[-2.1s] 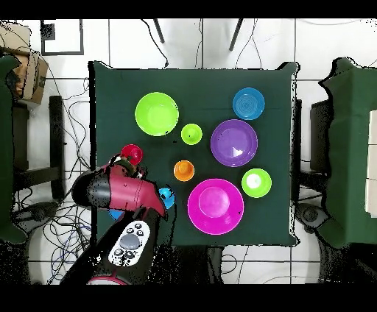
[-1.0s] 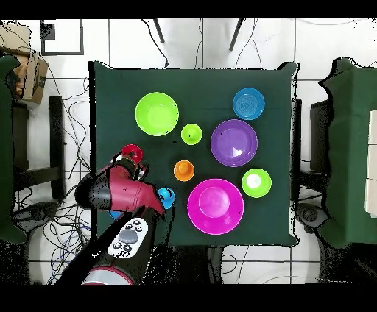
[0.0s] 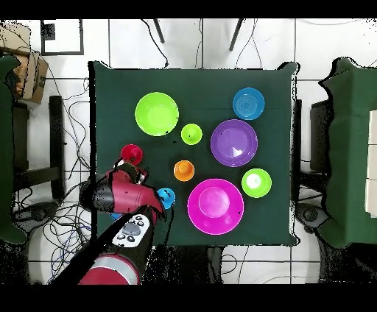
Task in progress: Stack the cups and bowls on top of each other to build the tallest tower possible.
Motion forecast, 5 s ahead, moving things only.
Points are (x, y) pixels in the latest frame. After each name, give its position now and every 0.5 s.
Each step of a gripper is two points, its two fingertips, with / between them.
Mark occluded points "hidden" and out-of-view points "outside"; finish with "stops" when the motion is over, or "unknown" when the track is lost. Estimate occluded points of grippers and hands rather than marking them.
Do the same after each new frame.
red cup: (132, 155) (132, 162) (135, 165) (135, 163) (135, 163) (135, 163) (135, 163) (135, 163) (135, 163) (136, 162) (140, 155)
gripper: (138, 158)/(147, 164) (135, 167)/(144, 174) (135, 171)/(143, 178) (134, 172)/(143, 178) (133, 177)/(137, 180) (135, 180)/(135, 180) (136, 181)/(137, 182) (133, 179)/(142, 184) (136, 181)/(145, 186) (139, 170)/(149, 174) (143, 163)/(152, 168)

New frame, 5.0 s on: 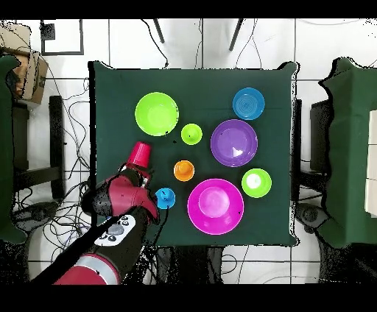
red cup: (140, 155) (140, 152) (138, 149) (138, 148) (138, 148) (138, 148) (138, 147) (139, 144) (139, 139) (141, 136) (142, 135)
gripper: (143, 163)/(152, 168) (141, 158)/(151, 164) (139, 151)/(148, 156) (138, 149)/(148, 154) (138, 149)/(148, 154) (138, 150)/(148, 155) (139, 150)/(149, 155) (141, 142)/(151, 147) (143, 136)/(150, 139) (151, 137)/(151, 137) (152, 137)/(152, 137)

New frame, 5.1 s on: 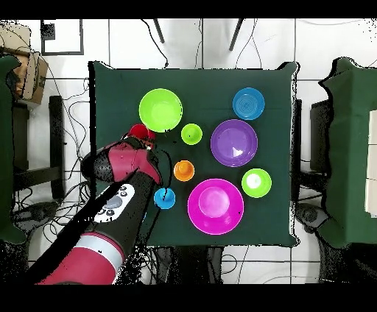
red cup: (142, 135) (142, 143) hidden hidden hidden hidden hidden hidden hidden hidden hidden
gripper: (152, 137)/(152, 137) (153, 148)/(153, 148) (149, 150)/(149, 150) (145, 147)/(145, 147) (147, 142)/(147, 142) (151, 134)/(151, 134) (155, 142)/(155, 142) (154, 163)/(154, 163) (161, 182)/(161, 182) (171, 188)/(171, 188) (170, 197)/(170, 197)

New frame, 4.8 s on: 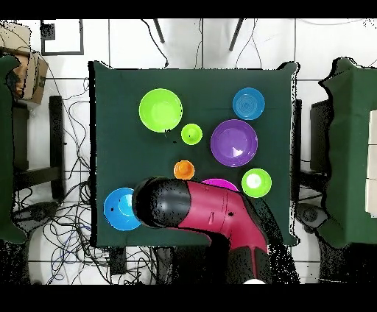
red cup: hidden (151, 193) (157, 191) (169, 189) (177, 191) (180, 194) (188, 194) (194, 197) (193, 201) (198, 201) (207, 196)
gripper: (171, 194)/(171, 194) (169, 197)/(169, 197) (174, 196)/(174, 196) (186, 193)/(186, 193) (191, 193)/(191, 193) (193, 195)/(193, 195) (203, 194)/(203, 194) (207, 195)/(207, 195) (205, 200)/(205, 200) (208, 200)/(208, 200) (216, 195)/(216, 195)

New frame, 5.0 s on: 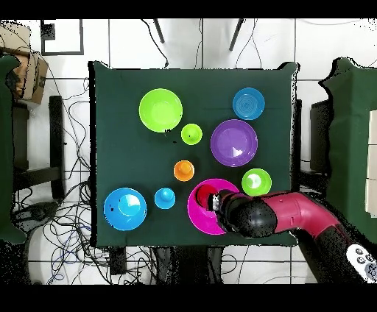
red cup: (207, 196) (207, 193) (207, 192) (211, 191) (218, 191) (220, 192) (213, 198) (208, 208) (205, 213) stops
gripper: (216, 195)/(216, 195) (217, 191)/(217, 191) (216, 189)/(216, 189) (221, 188)/(221, 188) (227, 188)/(227, 188) (230, 187)/(230, 187) (221, 194)/(221, 194) (216, 204)/(216, 204) (215, 208)/(215, 208) stops

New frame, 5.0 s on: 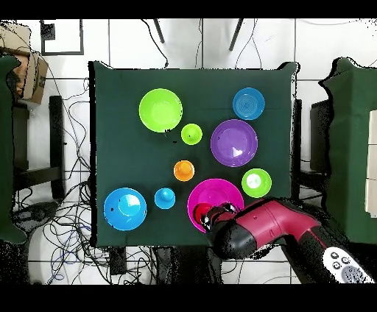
red cup: (203, 214) (197, 217) (191, 217) (193, 216) (196, 214) (198, 217) (198, 216) (196, 206) (193, 189) (192, 173) (191, 169)
large pink bowl: (216, 207) (211, 209) (195, 217) (197, 217) (199, 217) (201, 212) (201, 212) (201, 212) (200, 209) (200, 205) (200, 204)
gripper: (213, 208)/(213, 208) (205, 211)/(205, 211) (197, 210)/(197, 210) (200, 210)/(200, 210) (203, 211)/(203, 211) (207, 216)/(207, 216) (207, 216)/(207, 216) (205, 208)/(205, 208) (202, 187)/(202, 187) (203, 168)/(203, 168) (202, 164)/(202, 164)

